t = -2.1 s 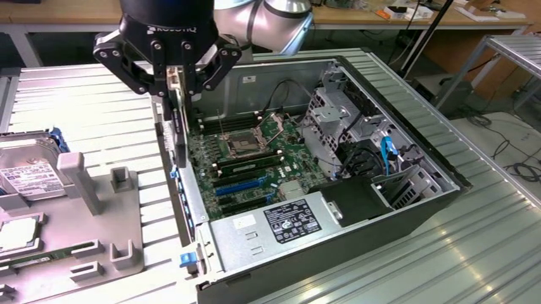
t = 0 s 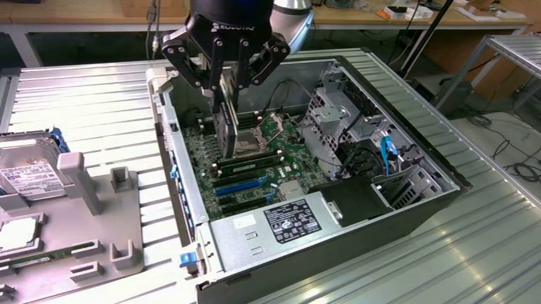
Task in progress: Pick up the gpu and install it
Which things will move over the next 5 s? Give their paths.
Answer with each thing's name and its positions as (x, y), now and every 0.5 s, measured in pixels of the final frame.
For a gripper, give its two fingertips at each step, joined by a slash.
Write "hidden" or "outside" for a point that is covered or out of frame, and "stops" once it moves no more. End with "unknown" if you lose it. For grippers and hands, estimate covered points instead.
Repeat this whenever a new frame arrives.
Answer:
graphics card: (223, 112) (234, 111) (246, 111) (257, 110) (268, 109) (274, 108) (279, 106) (284, 104) stops
gripper: (233, 105)/(220, 106) (244, 104)/(231, 105) (254, 103)/(242, 103) (263, 101)/(251, 102) (274, 100)/(262, 101) (290, 98)/(279, 98) stops

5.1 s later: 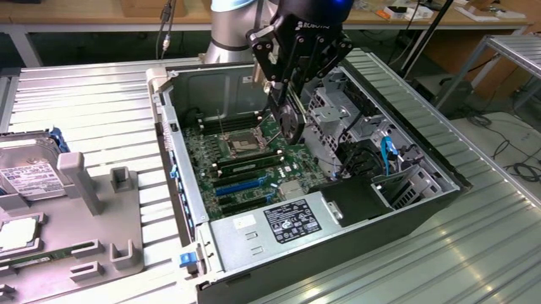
graphics card: (284, 104) (283, 103) (283, 103) (282, 102) (281, 102) (280, 101) (279, 101) (277, 100) stops

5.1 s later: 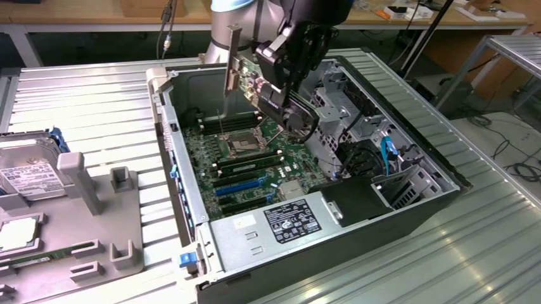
graphics card: (273, 99) (272, 99) (271, 99) (270, 99) (268, 99) (267, 99) (266, 99) (265, 100) stops

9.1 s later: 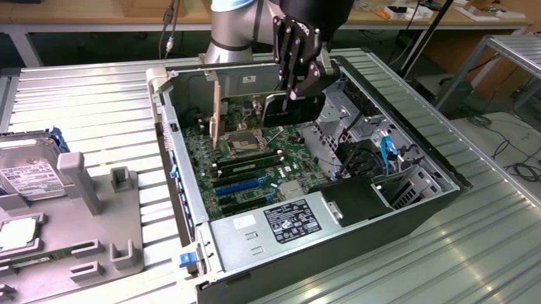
graphics card: (266, 111) (264, 112) (262, 113) (260, 114) (256, 117) (252, 120) (249, 123) (248, 129) (248, 134) (250, 136) (249, 141)
gripper: (283, 99)/(288, 107) (283, 103)/(287, 110) (280, 102)/(284, 110) (275, 102)/(279, 109) (271, 105)/(275, 113) (265, 111)/(269, 118) (263, 112)/(267, 120) (261, 120)/(265, 127) (262, 122)/(265, 129) (264, 123)/(267, 131) (264, 127)/(267, 135)

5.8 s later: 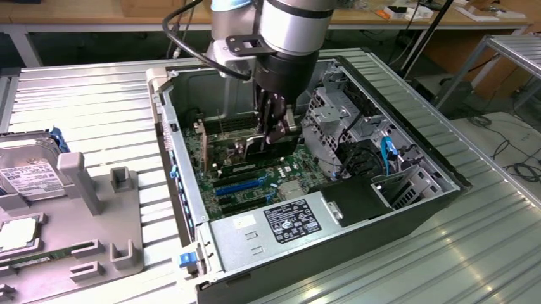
graphics card: (248, 151) (244, 155) (242, 159) (241, 161) (240, 165) (239, 167) (238, 168) stops
gripper: (262, 139)/(266, 147) (258, 144)/(261, 152) (255, 148)/(259, 156) (255, 151)/(258, 159) (255, 155)/(258, 162) (253, 158)/(256, 165) (252, 158)/(255, 165) stops

